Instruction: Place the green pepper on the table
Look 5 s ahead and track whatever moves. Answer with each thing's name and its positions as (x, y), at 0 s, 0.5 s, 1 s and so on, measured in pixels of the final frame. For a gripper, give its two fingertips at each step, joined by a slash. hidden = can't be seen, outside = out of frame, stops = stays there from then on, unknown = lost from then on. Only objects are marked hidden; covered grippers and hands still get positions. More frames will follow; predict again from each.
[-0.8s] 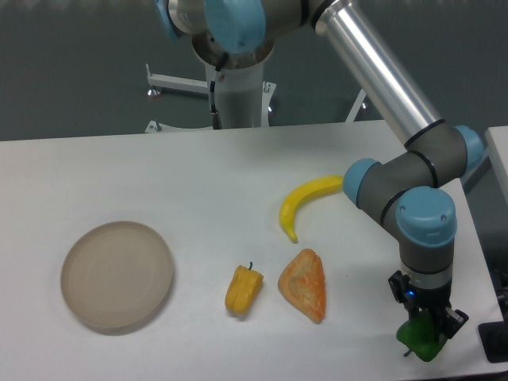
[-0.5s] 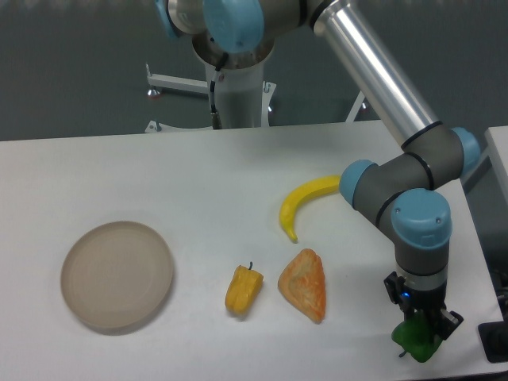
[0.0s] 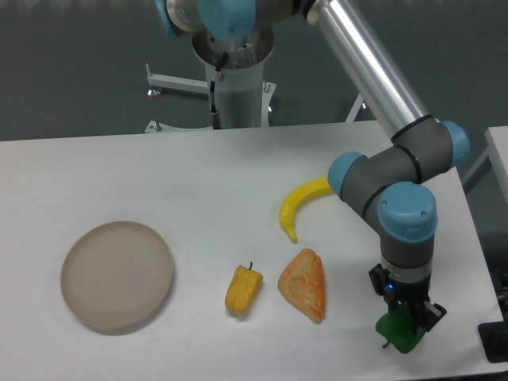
green pepper: (401, 328) (363, 285) (320, 247) (262, 228) (229, 223) (221, 223) stops
gripper: (413, 326)/(399, 316) (384, 292)/(371, 283) (334, 239)/(321, 231) (265, 224)/(251, 217) (239, 219)/(226, 211) (231, 221)/(219, 213) (230, 222)/(218, 213) (238, 226)/(212, 207) (265, 228)/(229, 207) (325, 247)/(282, 229) (379, 280)/(335, 260)

